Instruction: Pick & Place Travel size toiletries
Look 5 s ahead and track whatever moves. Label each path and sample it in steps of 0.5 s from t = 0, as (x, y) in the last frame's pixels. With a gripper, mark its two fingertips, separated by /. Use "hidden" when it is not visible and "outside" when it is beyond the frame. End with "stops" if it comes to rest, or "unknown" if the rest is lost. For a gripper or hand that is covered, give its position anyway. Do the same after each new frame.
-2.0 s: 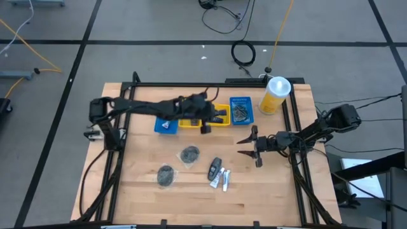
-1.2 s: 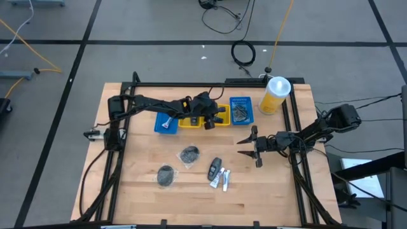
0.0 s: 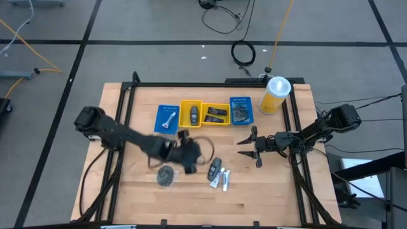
small dark gray bottle: (214, 169) (214, 169) (214, 169) (215, 164) (213, 158) (202, 131) (193, 115) (190, 115) stops
robot's left gripper: (200, 143)/(201, 152) (195, 159)/(197, 168) (208, 156)/(212, 168) (217, 154)/(222, 167) (213, 154)/(216, 161) (198, 126)/(204, 134) (188, 103)/(195, 108) (184, 108)/(191, 111) (184, 109)/(193, 114) (188, 108)/(198, 117) (189, 149)/(192, 163)

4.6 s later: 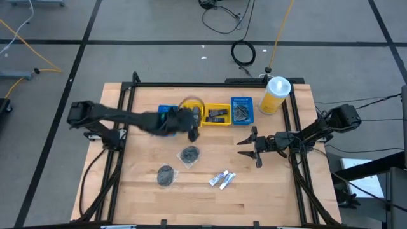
plastic-wrapped round black pad: (189, 155) hidden hidden hidden (220, 160) (221, 160) (221, 161) (223, 163) (228, 145) (234, 130) (239, 116)
robot's left gripper: (191, 114)/(199, 124) (189, 152)/(191, 166) (196, 148)/(199, 156) (209, 157)/(209, 157) (225, 161)/(225, 161) (227, 159)/(227, 159) (225, 160)/(225, 160) (227, 160)/(227, 160) (218, 152)/(218, 156) (205, 151)/(206, 155) (204, 151)/(206, 156)
robot's right gripper: (239, 152)/(238, 145) (239, 152)/(238, 145) (239, 152)/(238, 145) (237, 155)/(236, 148) (230, 160)/(228, 153) (228, 161)/(226, 154) (228, 158)/(226, 149) (228, 166)/(224, 158) (228, 144)/(228, 144) (252, 103)/(252, 103) (249, 101)/(249, 101)

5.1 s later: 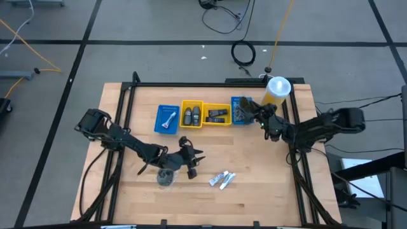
robot's left gripper: (204, 152)/(206, 157) (204, 153)/(206, 157) (204, 153)/(206, 157) (205, 152)/(206, 157) (204, 152)/(206, 156) (204, 154)/(205, 159) (208, 172)/(207, 179) (219, 170)/(217, 183) (219, 171)/(219, 179) (209, 166)/(209, 166) (167, 128)/(168, 128)
robot's right gripper: (250, 101)/(250, 101) (244, 104)/(247, 104) (246, 108)/(249, 106) (245, 105)/(245, 105) (242, 107)/(242, 107) (236, 123)/(236, 123) (240, 141)/(240, 141) stops

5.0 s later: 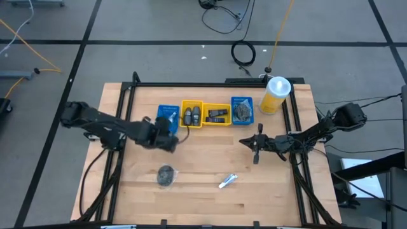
white and teal toothpaste tube: (228, 181) (228, 181) (228, 181) (228, 181) (227, 180) (226, 179) (224, 174) (215, 154) (213, 150) (213, 150) hidden
robot's left gripper: (167, 128)/(168, 128) (163, 115)/(165, 117) (165, 114)/(171, 118) (178, 140)/(182, 147) (199, 153)/(201, 161) (207, 157)/(209, 164) (208, 156)/(210, 164) (207, 148)/(210, 157) (212, 146)/(215, 153) (214, 149)/(216, 153) (202, 146)/(203, 148)
robot's right gripper: (240, 141)/(240, 141) (240, 141)/(240, 141) (240, 141)/(240, 141) (240, 142)/(240, 142) (231, 162)/(231, 160) (231, 183)/(226, 174) (226, 175)/(225, 172) (216, 151)/(216, 149) stops

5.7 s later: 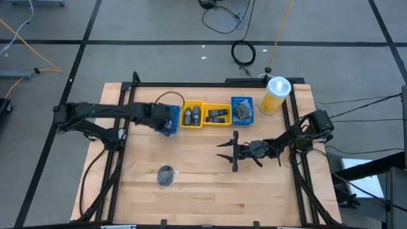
plastic-wrapped round black pad: (165, 176) (165, 176) (165, 176) (165, 176) (165, 176) (164, 176) (189, 170) (204, 168) (207, 174) (213, 179) (214, 180)
robot's left gripper: (161, 123)/(163, 124) (159, 117)/(163, 120) (163, 110)/(170, 115) (167, 161)/(168, 171) (178, 167)/(179, 176) (172, 175)/(172, 176) (196, 169)/(196, 169) (211, 165)/(211, 166) (219, 169)/(219, 169) (218, 178)/(217, 178) (216, 182)/(216, 182)
robot's right gripper: (216, 153)/(217, 146) (216, 153)/(217, 146) (216, 154)/(217, 146) (222, 154)/(223, 147) (230, 146)/(231, 138) (230, 146)/(231, 138) (230, 146)/(231, 138) (230, 146)/(231, 139) (230, 157)/(230, 150) (222, 171)/(216, 158) (221, 177)/(214, 166)

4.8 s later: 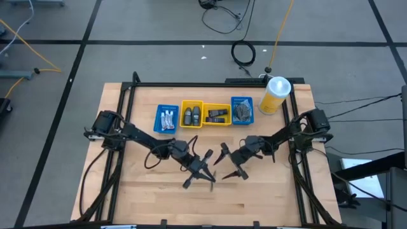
plastic-wrapped round black pad: (213, 181) (215, 179) (218, 178) (219, 176) (231, 148) (237, 129) (242, 111) stops
robot's left gripper: (216, 182)/(215, 182) (216, 182)/(216, 182) (219, 177)/(218, 178) (220, 174)/(219, 175) (211, 156)/(209, 166) (202, 146)/(204, 156) (203, 149)/(205, 159) stops
robot's right gripper: (221, 178)/(213, 165) (225, 181)/(217, 170) (221, 179)/(215, 168) (219, 176)/(217, 173) (230, 146)/(230, 145) (241, 109)/(241, 109) (238, 106)/(238, 106) (236, 107)/(236, 107) (241, 98)/(244, 93) (244, 106)/(245, 105) (243, 102)/(243, 102)

